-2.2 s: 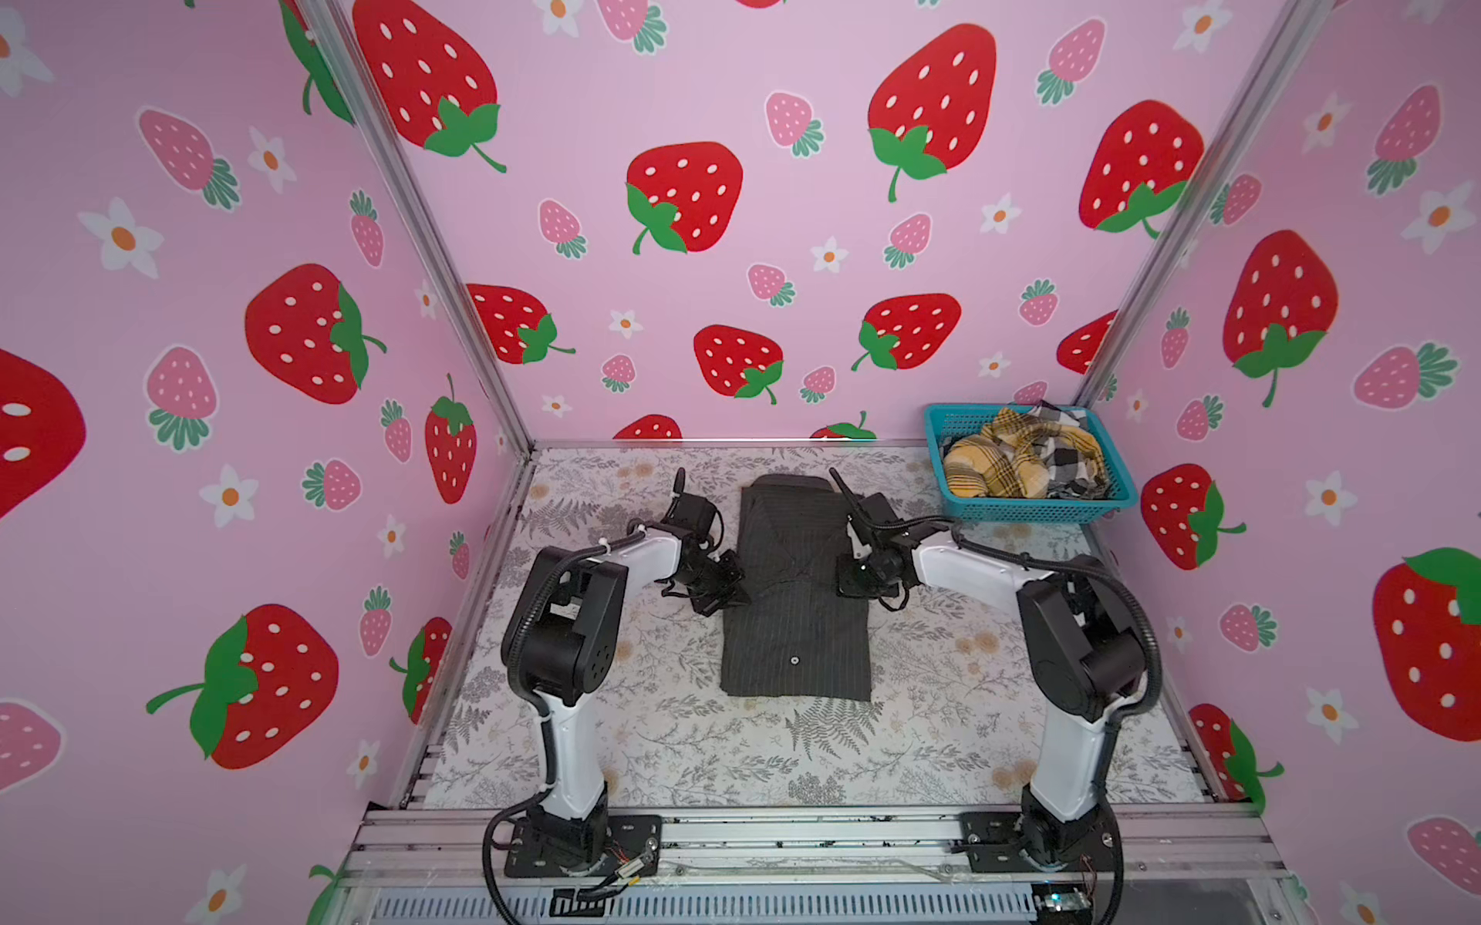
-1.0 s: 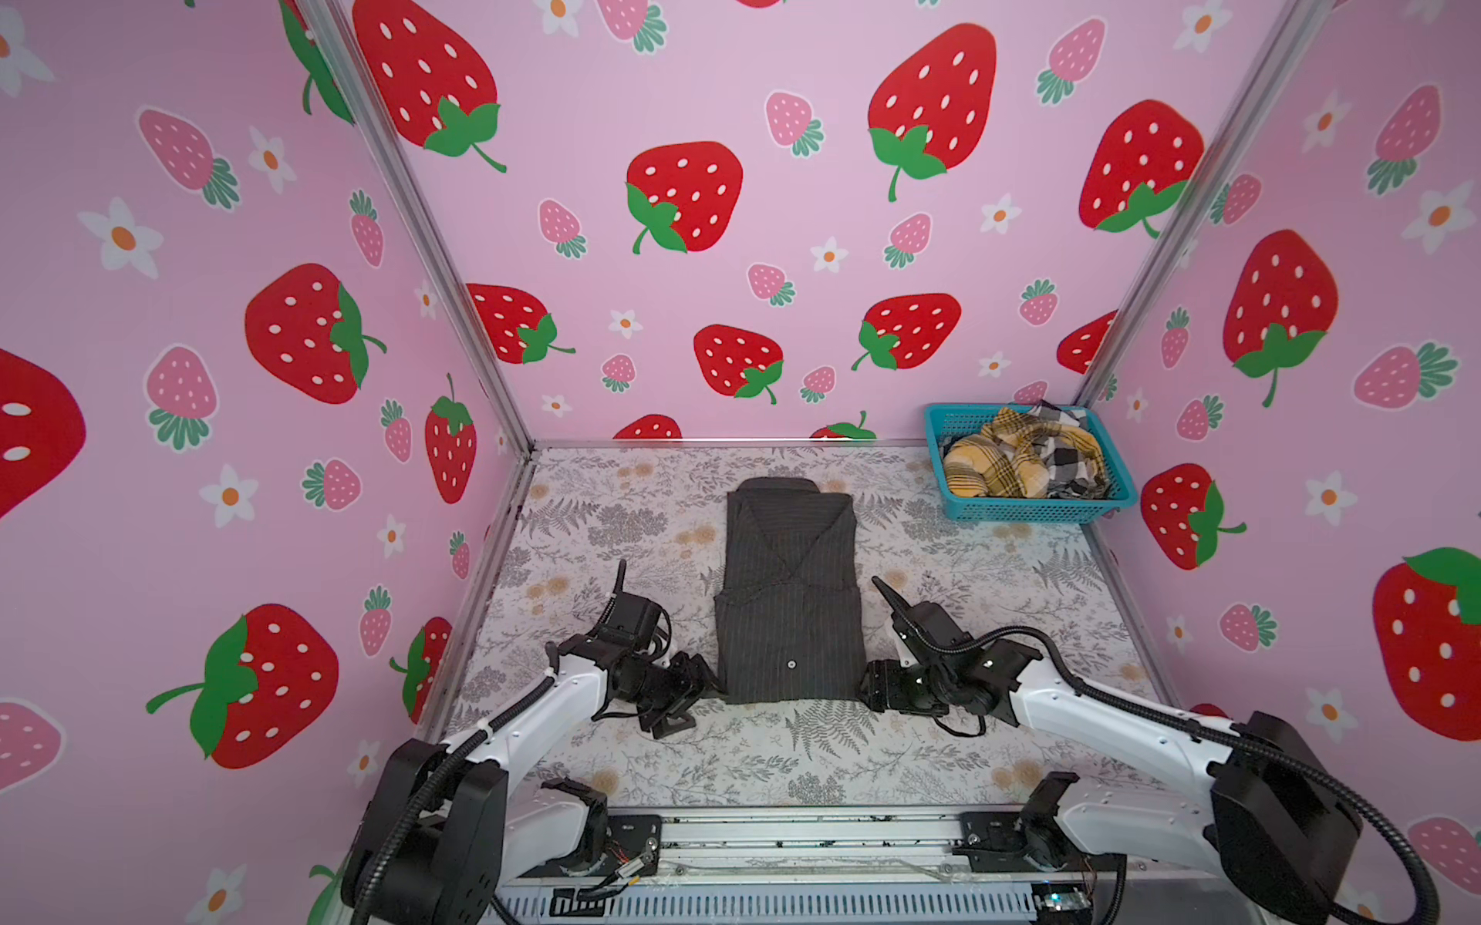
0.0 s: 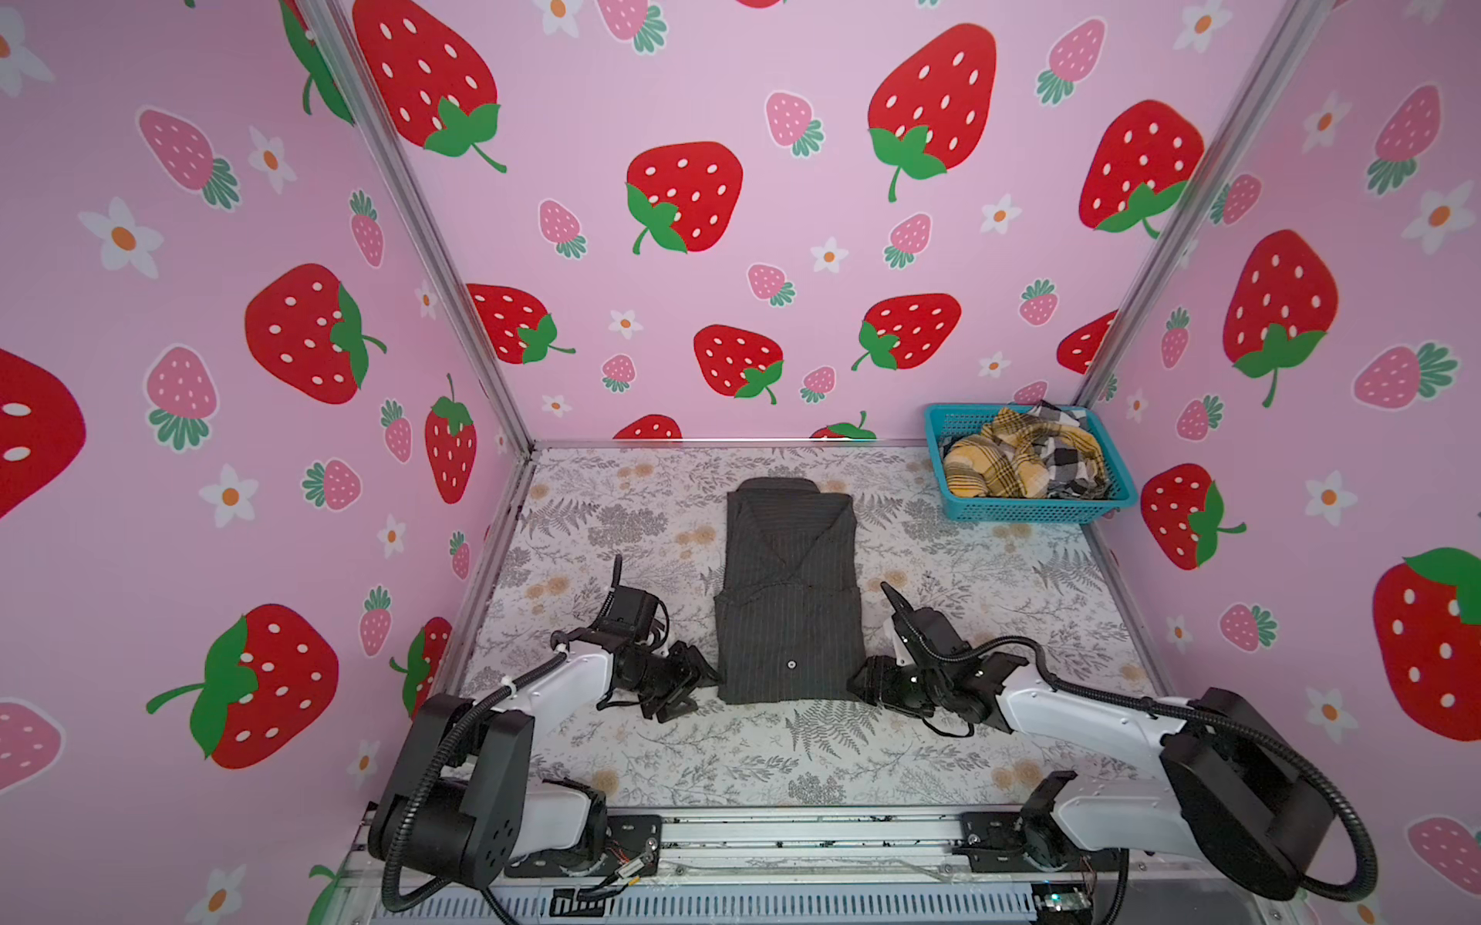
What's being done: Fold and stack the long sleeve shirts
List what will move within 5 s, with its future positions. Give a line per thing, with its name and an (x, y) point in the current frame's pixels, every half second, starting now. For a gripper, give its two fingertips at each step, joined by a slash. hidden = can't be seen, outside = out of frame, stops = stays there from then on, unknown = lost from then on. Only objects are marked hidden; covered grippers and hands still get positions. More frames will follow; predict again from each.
robot's left gripper: (698, 705)/(722, 682) (706, 701)/(726, 679) (711, 698)/(730, 677) (722, 696)/(740, 677) (730, 692)/(734, 688) (732, 688)/(733, 687) (742, 660)/(743, 659) (735, 681)/(736, 679) (729, 693)/(729, 691) (729, 695)/(730, 693) (722, 704)/(734, 689)

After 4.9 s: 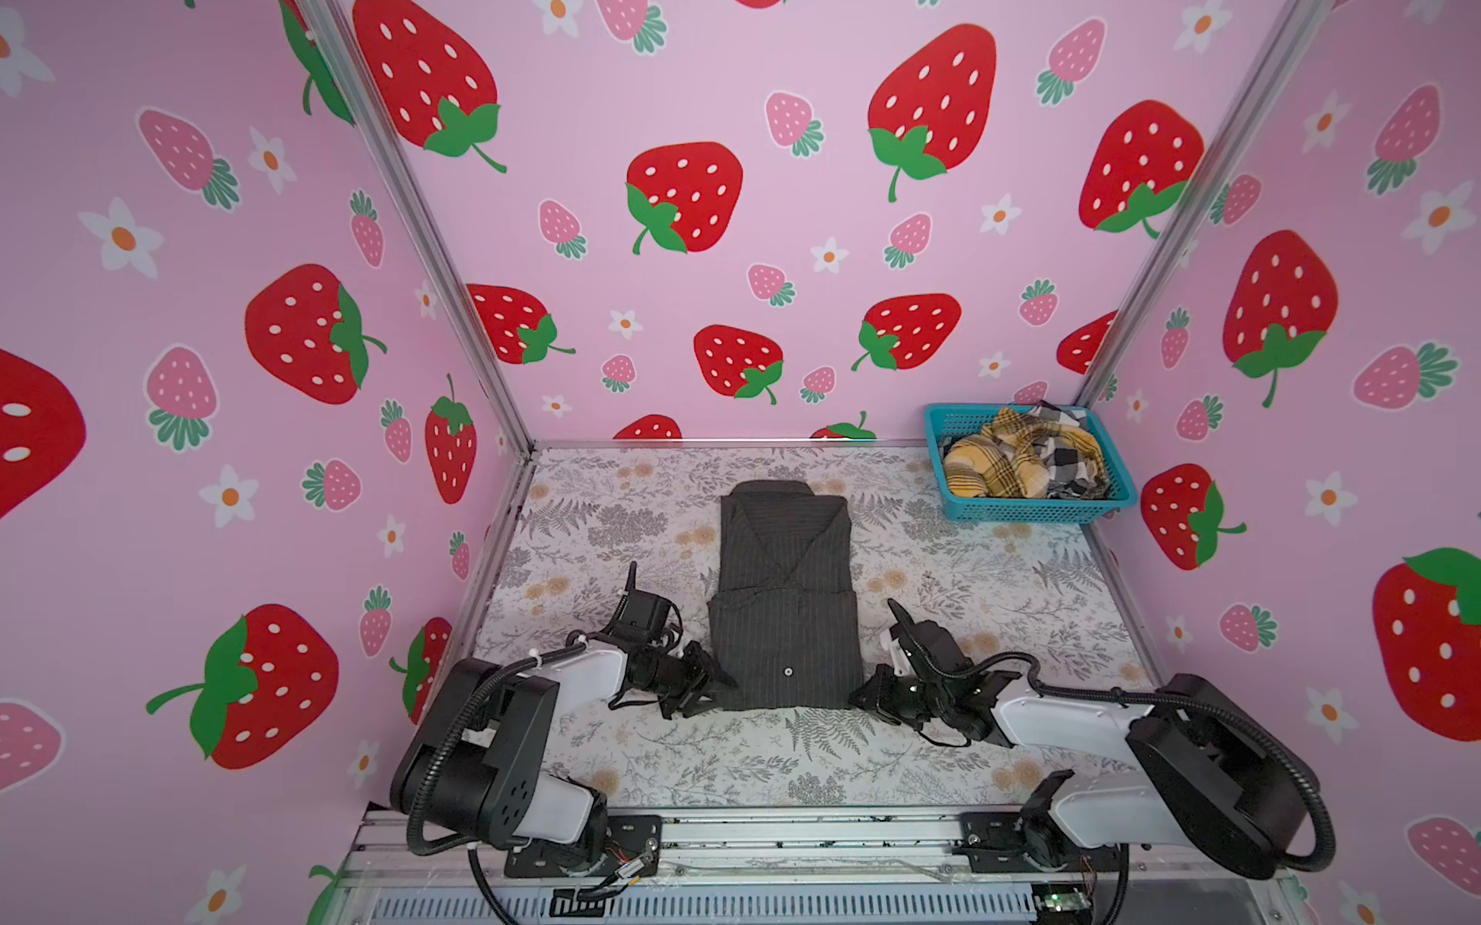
dark gray pinstriped shirt: (784, 601) (784, 601) (785, 602) (788, 607) (792, 621) (795, 630) (798, 628) (803, 624) (808, 605) (808, 565) (801, 540)
robot's left gripper: (724, 703)/(736, 687) (723, 704)/(724, 703) (726, 697)/(727, 696) (730, 693)/(731, 693) (733, 713)/(733, 713) (727, 733)/(727, 733) (726, 728)/(727, 728) (730, 708)/(730, 707) (745, 674)/(745, 673) (754, 543)/(754, 543) (698, 486)/(711, 463)
robot's right gripper: (850, 702)/(852, 702) (853, 703)/(854, 703) (854, 690)/(856, 690) (858, 682)/(859, 683) (865, 698)/(866, 698) (863, 699)/(864, 699) (870, 694)/(871, 694) (876, 686)/(878, 687) (886, 659)/(887, 659) (864, 533)/(866, 534) (829, 473)/(854, 484)

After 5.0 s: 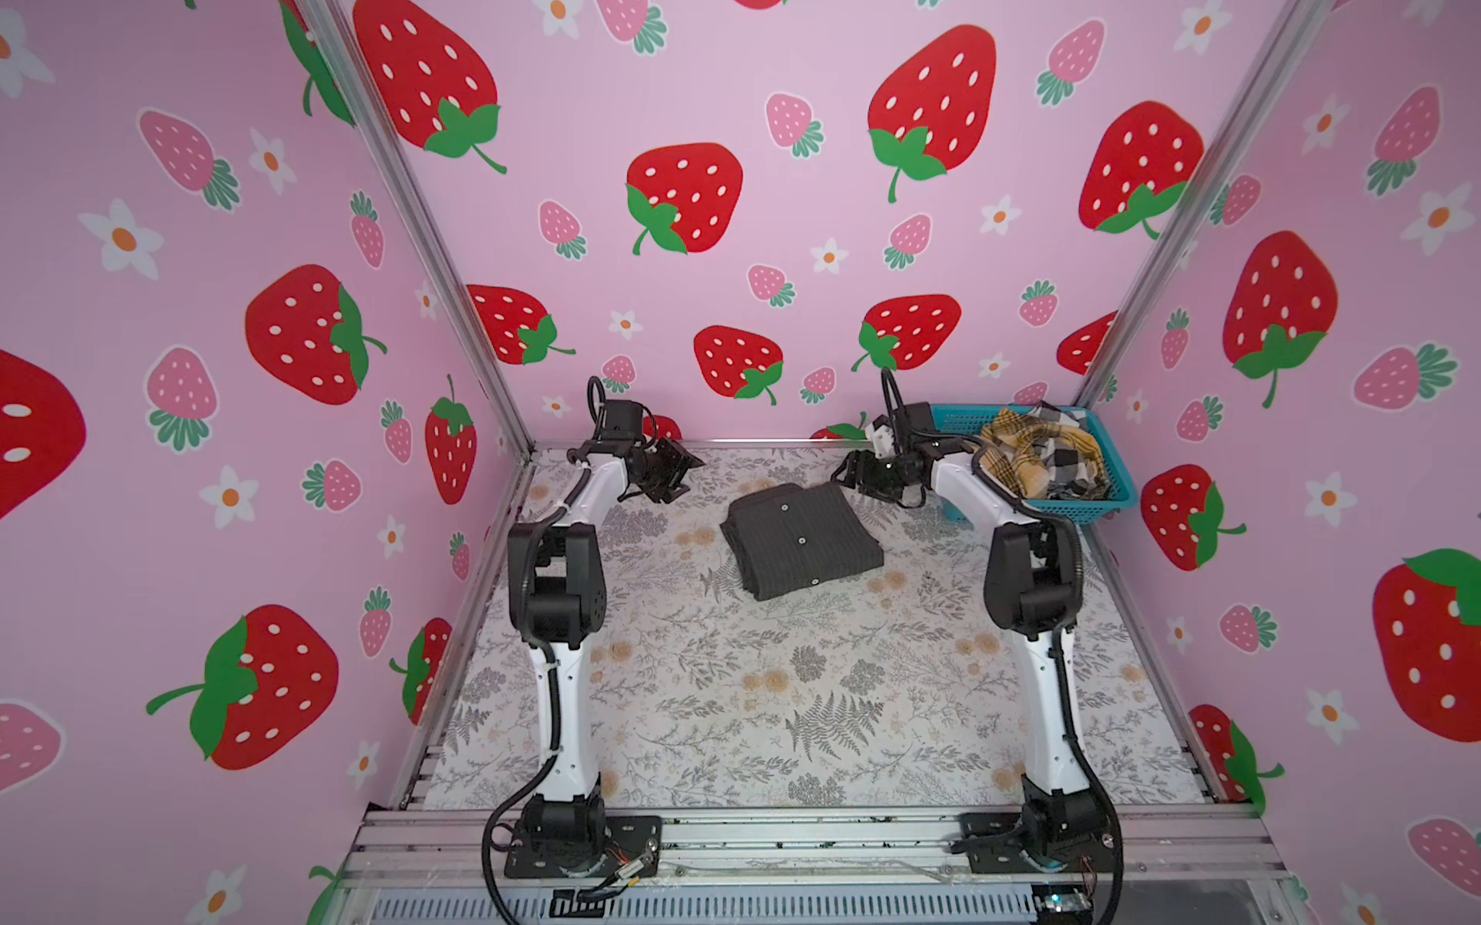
dark gray pinstriped shirt: (801, 539) (801, 539) (791, 574) (773, 634) (773, 636) (770, 633) (766, 629) (765, 621) (759, 599) stops
robot's left gripper: (694, 484)/(708, 461) (784, 533)/(788, 529) (756, 586)/(758, 585) (723, 640)/(734, 634) (718, 688)/(718, 688) (707, 639)/(726, 624) (701, 593)/(720, 581) (714, 579)/(714, 579) (708, 556)/(709, 555) (679, 545)/(705, 523) (671, 624)/(695, 594)
robot's right gripper: (831, 477)/(857, 488) (849, 532)/(861, 534) (839, 583)/(846, 584) (832, 604)/(842, 605) (800, 576)/(806, 576) (798, 561)/(811, 561) (810, 571)/(835, 571) (821, 576)/(823, 576) (809, 547)/(817, 547) (806, 543)/(834, 542) (801, 592)/(821, 590)

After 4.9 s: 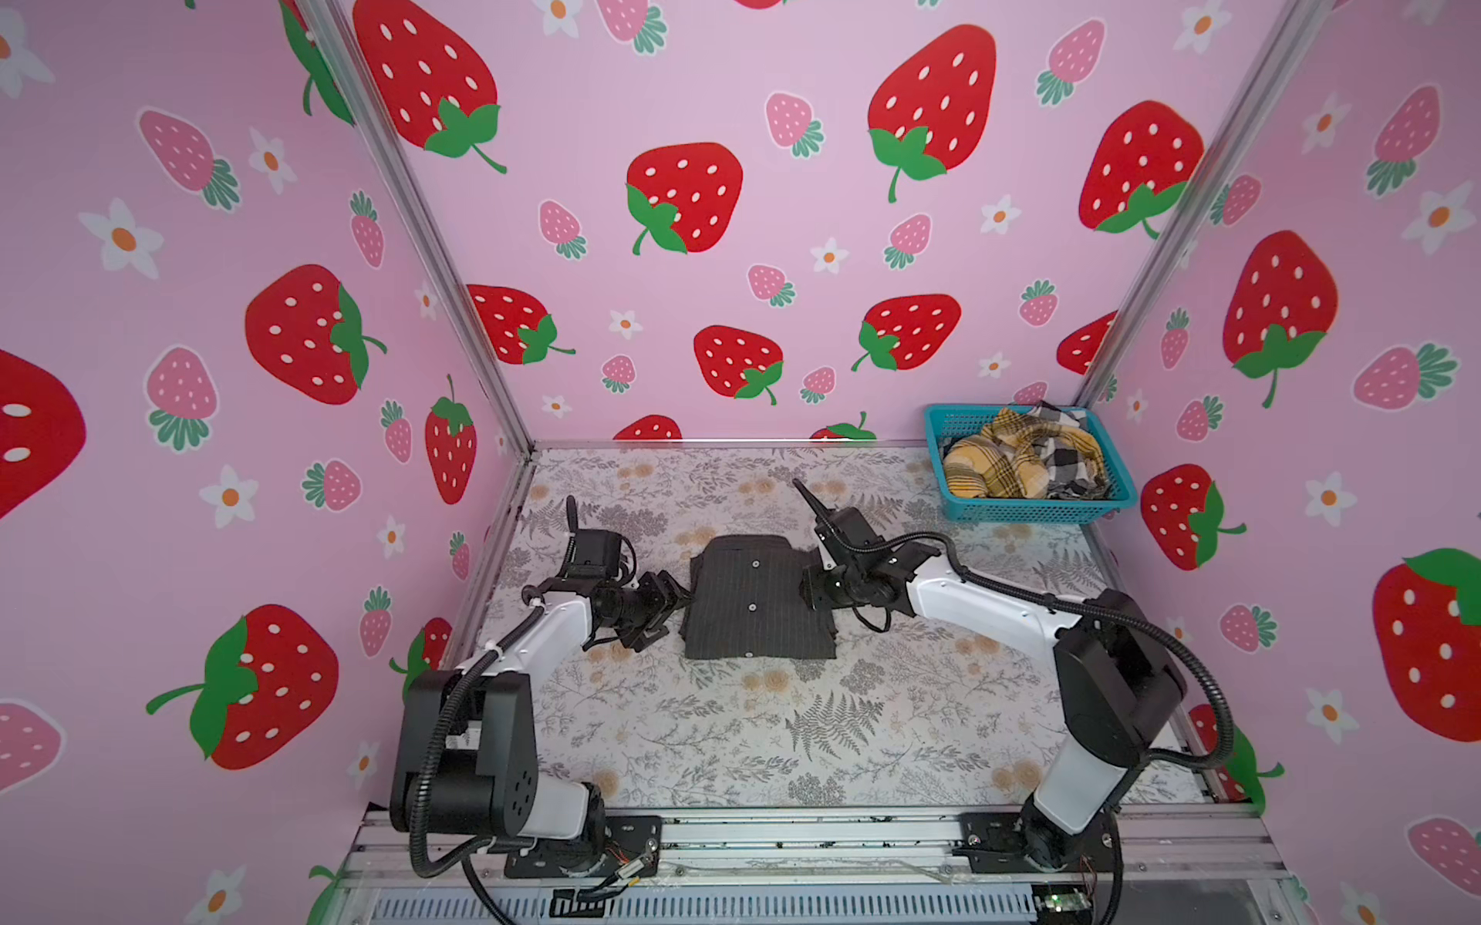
robot's left gripper: (669, 628)/(694, 598) (668, 630)/(693, 597) (697, 621)/(715, 600) (718, 620)/(719, 619) (714, 632)/(723, 612) (697, 626)/(711, 609) (703, 638)/(722, 616) (729, 617)/(730, 615) (723, 624)/(723, 622) (707, 624)/(712, 607) (715, 607)/(716, 605)
robot's right gripper: (801, 589)/(824, 587) (799, 599)/(818, 597) (799, 606)/(817, 604) (800, 608)/(817, 607) (806, 588)/(821, 586) (813, 588)/(826, 587) (818, 608)/(840, 607) (808, 614)/(827, 614) (802, 612)/(825, 612) (752, 601)/(762, 599) (757, 620)/(762, 619)

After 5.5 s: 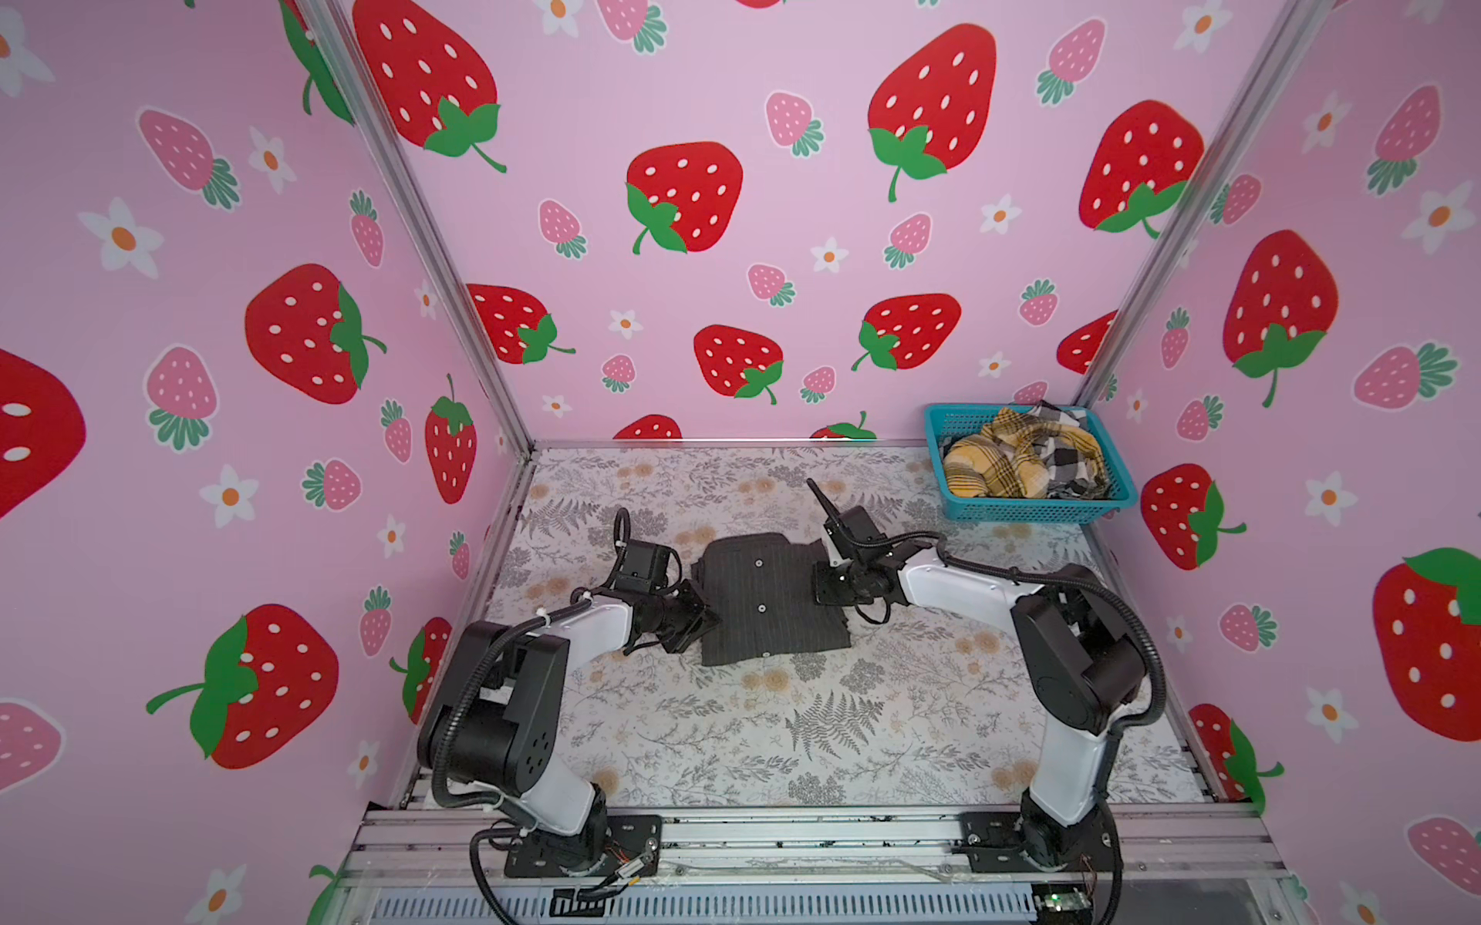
robot's left gripper: (719, 621)/(719, 620) (710, 631)/(711, 630) (704, 644)/(713, 633) (678, 622)/(699, 605) (673, 648)/(703, 616) (686, 629)/(707, 595) (715, 612)/(727, 586) (719, 611)/(725, 600) stops
robot's right gripper: (811, 592)/(816, 592) (808, 610)/(813, 610) (802, 626)/(808, 626) (812, 598)/(822, 598) (816, 620)/(825, 620) (817, 622)/(824, 622) (808, 613)/(814, 614) (807, 613)/(812, 613) (822, 599)/(828, 599) (844, 612)/(850, 612) (838, 619)/(844, 619)

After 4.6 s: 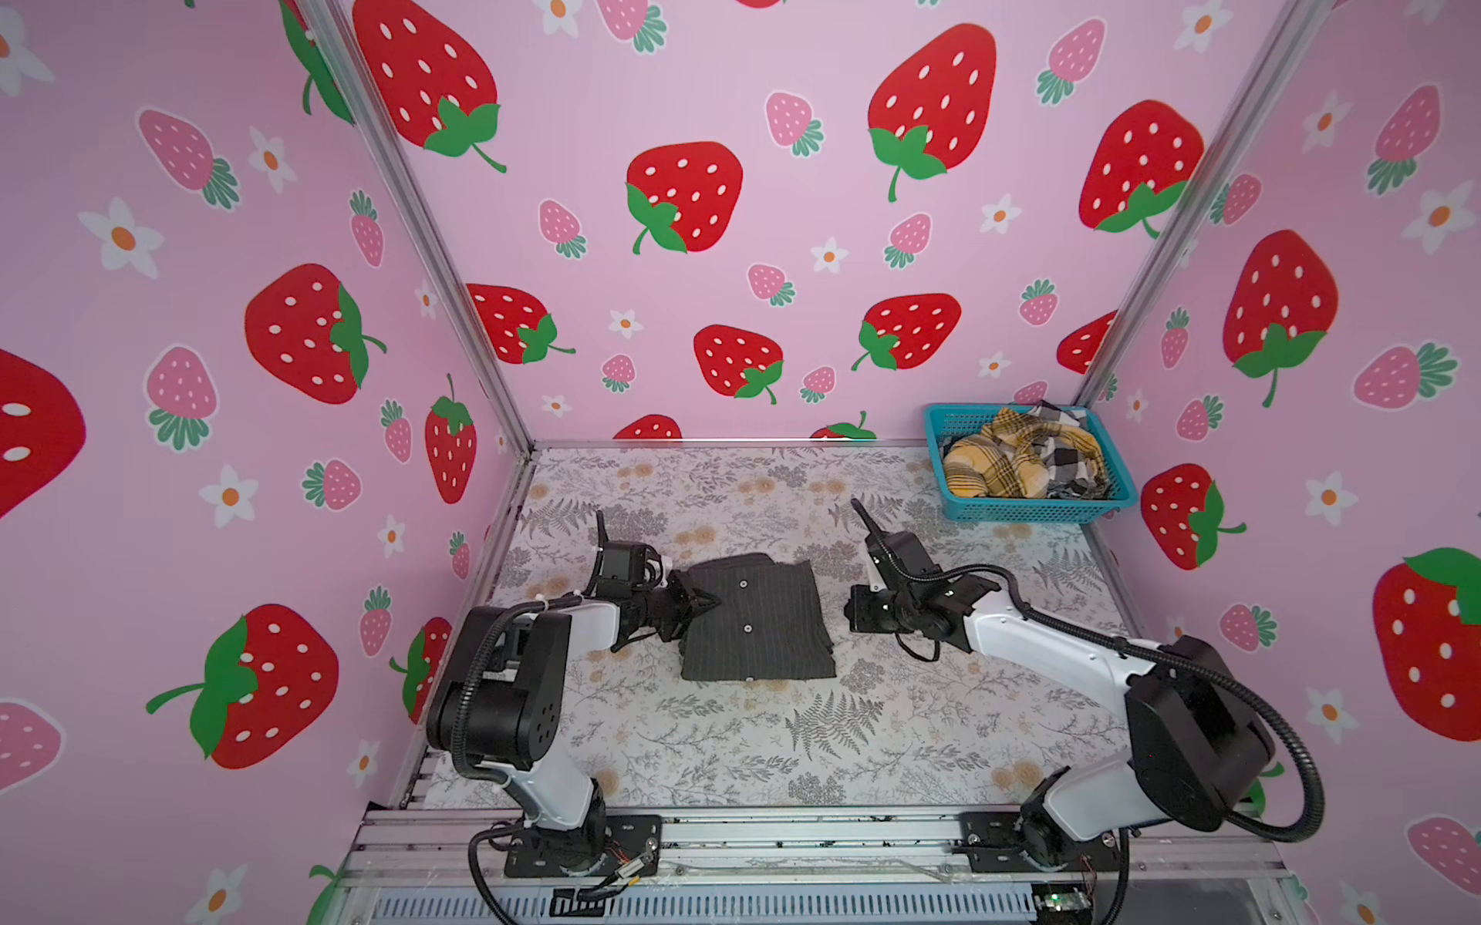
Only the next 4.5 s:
dark gray pinstriped shirt: (754, 620) (752, 620) (743, 617) (655, 574) (625, 583) (688, 635) (683, 638) (686, 639) (730, 645) (750, 650)
robot's left gripper: (718, 605)/(720, 602) (715, 604)/(717, 601) (709, 598)/(711, 595) (657, 560)/(660, 557) (614, 536)/(619, 536) (744, 616)/(789, 629) (628, 576)/(666, 557) (634, 613)/(643, 605) (678, 632)/(685, 626) (669, 623)/(688, 607)
robot's right gripper: (844, 612)/(850, 612) (832, 627)/(837, 627) (818, 640)/(822, 640) (822, 635)/(827, 635) (843, 615)/(847, 616) (901, 617)/(911, 619) (804, 634)/(821, 631) (733, 631)/(746, 628) (799, 635)/(800, 635) (811, 628)/(829, 625)

